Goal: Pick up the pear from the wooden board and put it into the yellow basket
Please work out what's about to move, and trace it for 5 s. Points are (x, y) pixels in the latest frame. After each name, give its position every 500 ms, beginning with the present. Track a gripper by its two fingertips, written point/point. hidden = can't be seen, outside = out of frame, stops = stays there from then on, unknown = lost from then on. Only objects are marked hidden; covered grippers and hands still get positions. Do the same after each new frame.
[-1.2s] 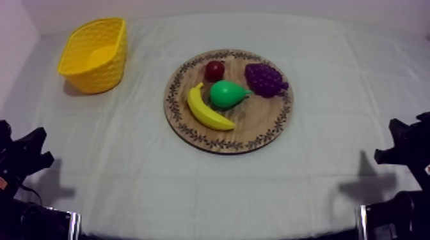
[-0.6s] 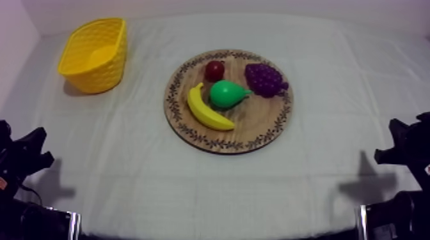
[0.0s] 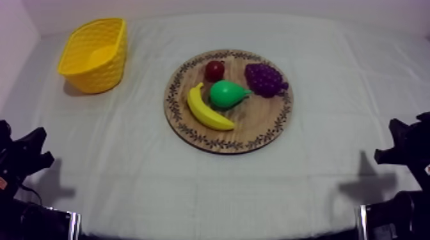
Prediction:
robot's left gripper: (44, 133)/(44, 133) (43, 133)/(43, 133) (42, 126)/(42, 126) (43, 65)/(43, 65) (126, 19)/(126, 19) (199, 77)/(199, 77) (189, 71)/(219, 115) (200, 75)/(229, 118) (207, 76)/(233, 112) (211, 85)/(233, 114) (210, 89)/(229, 109)

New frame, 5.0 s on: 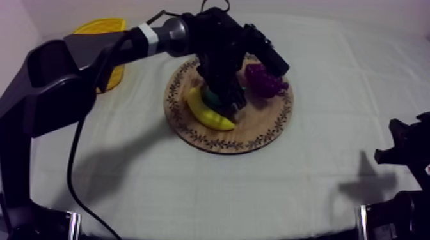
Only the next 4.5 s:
green toy pear: (223, 95) (179, 75) (135, 54) (91, 34) (96, 52) (99, 65) hidden (101, 68) stops
robot's left gripper: (210, 89)/(229, 109) (169, 38)/(194, 59) (98, 12)/(124, 23) (85, 39)/(109, 44) (84, 57)/(109, 60) (91, 52)/(97, 53) (65, 73)/(65, 73) (42, 115)/(42, 115) (43, 132)/(43, 132) (46, 126)/(46, 126)

